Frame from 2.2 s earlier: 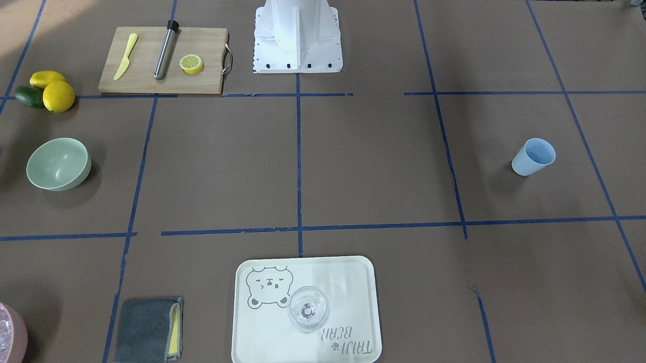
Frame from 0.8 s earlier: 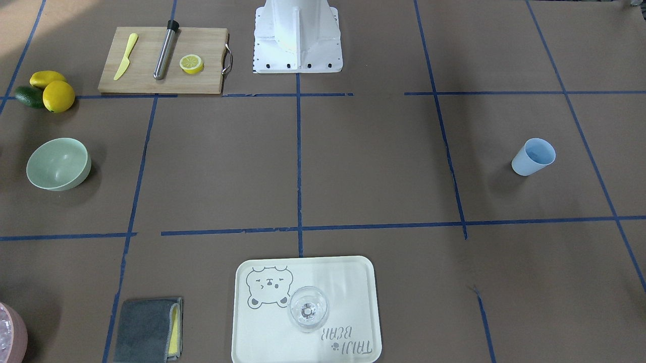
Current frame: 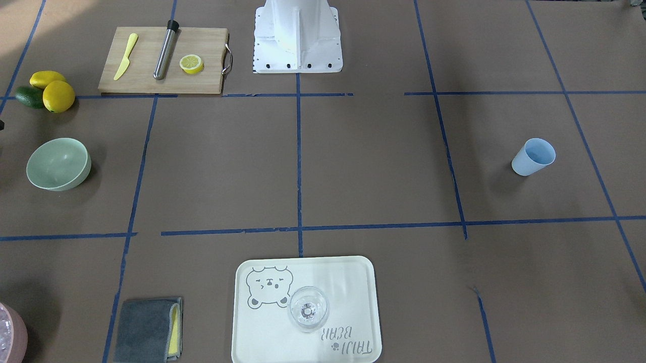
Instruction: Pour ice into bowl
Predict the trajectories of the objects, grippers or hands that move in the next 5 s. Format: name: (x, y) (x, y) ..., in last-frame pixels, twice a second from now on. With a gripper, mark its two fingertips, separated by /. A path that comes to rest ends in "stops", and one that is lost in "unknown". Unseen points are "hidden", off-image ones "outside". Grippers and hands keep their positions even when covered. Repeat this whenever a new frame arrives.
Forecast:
green bowl: (59, 164) (59, 164) (59, 164) (66, 163) (101, 156) (180, 149) (279, 143) (335, 142) (338, 145) (341, 149) (343, 151)
robot's right gripper: (2, 129)/outside (25, 147)/outside (54, 159)/(17, 169) (52, 165)/(35, 169) (64, 164)/(63, 164) (163, 164)/(161, 164) (269, 144)/(268, 145) (322, 152)/(320, 153) (319, 155)/(317, 155) (324, 157)/(320, 158) (338, 160)/(306, 164)

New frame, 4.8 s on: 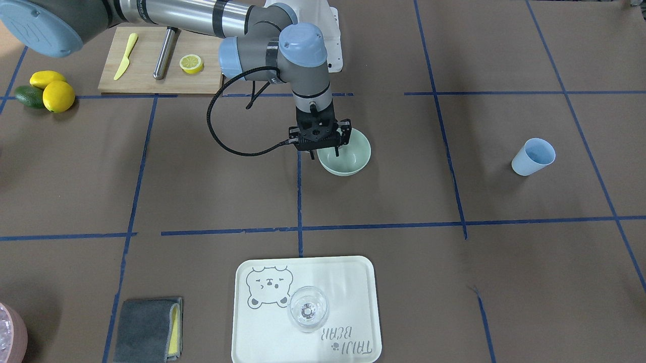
robot's left gripper: outside outside outside outside outside/(626, 133) (620, 134)/(580, 125) (574, 129)/(541, 125) (553, 133)/(523, 132) (547, 144)/(517, 143) (539, 154)/(511, 153) (540, 159)/(512, 158)
robot's right gripper: (336, 158)/(316, 160) (315, 166)/(275, 171) (183, 179)/(136, 192) (22, 183)/outside outside outside outside outside stops

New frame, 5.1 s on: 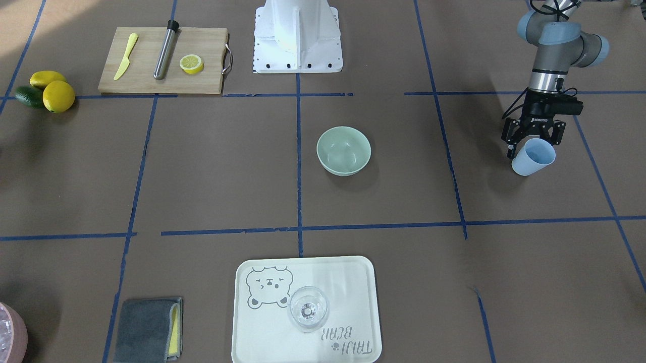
light blue cup: (533, 157) (533, 157) (537, 158) (547, 160) (538, 169) (499, 177) (455, 169) (411, 160) (390, 154) (385, 150) (379, 146)
robot's left gripper: (541, 160)/(512, 158) (546, 162)/(517, 161) (543, 165)/(517, 164) (554, 168)/(528, 165) (558, 175)/(526, 171) (523, 191)/(491, 185) (482, 184)/(453, 181) (419, 169)/(397, 169) (395, 153)/(384, 158) (386, 151)/(385, 157) (380, 147)/(386, 153)

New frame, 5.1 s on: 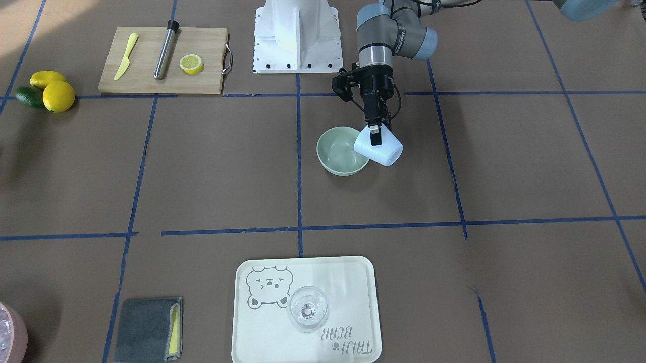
light blue cup: (378, 145) (375, 142) (372, 138) (371, 135) (370, 133) (373, 127) (378, 121) (389, 119) (435, 147) (481, 174) (528, 183)
robot's left gripper: (379, 146)/(386, 153) (372, 142)/(383, 149) (370, 139)/(381, 146) (370, 139)/(381, 146) (370, 134)/(378, 143) (383, 120)/(379, 133) (396, 114)/(372, 123) (399, 122)/(367, 119) (409, 143)/(378, 138) (468, 191)/(437, 186) (546, 190)/(517, 189)

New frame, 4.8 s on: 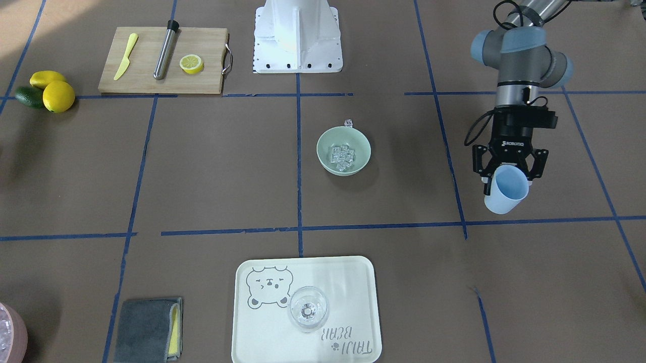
light blue cup: (507, 190) (557, 174) (559, 171) (553, 165) (546, 159) (537, 156) stops
robot's left gripper: (518, 197)/(488, 195) (569, 179)/(544, 179) (571, 177)/(547, 178) (553, 172)/(530, 172) (555, 166)/(532, 165) (545, 162)/(522, 160) (550, 159)/(518, 157) (550, 158)/(515, 154) (585, 163)/(545, 158) outside/(603, 161) outside

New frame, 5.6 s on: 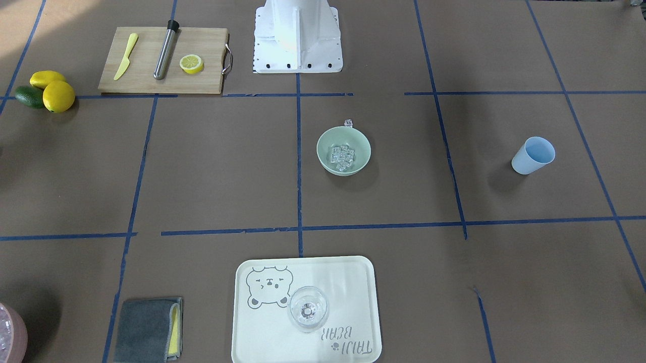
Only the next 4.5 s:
green bowl: (343, 151) (343, 151) (343, 151) (343, 151) (343, 151) (345, 151) (347, 150) (351, 148) (264, 151) (167, 154)
pile of ice cubes: (342, 157) (342, 157) (342, 157) (342, 157) (342, 157) (344, 157) (345, 157) (349, 155) (268, 158) (176, 160)
robot's right gripper: outside (119, 127)/(75, 149) (253, 113)/(212, 128) (335, 137)/(297, 143) (351, 161)/(316, 164) (341, 163)/(308, 166) (328, 158)/(321, 159) (327, 157)/(325, 157) (278, 165)/(277, 165) (142, 168)/(141, 169)

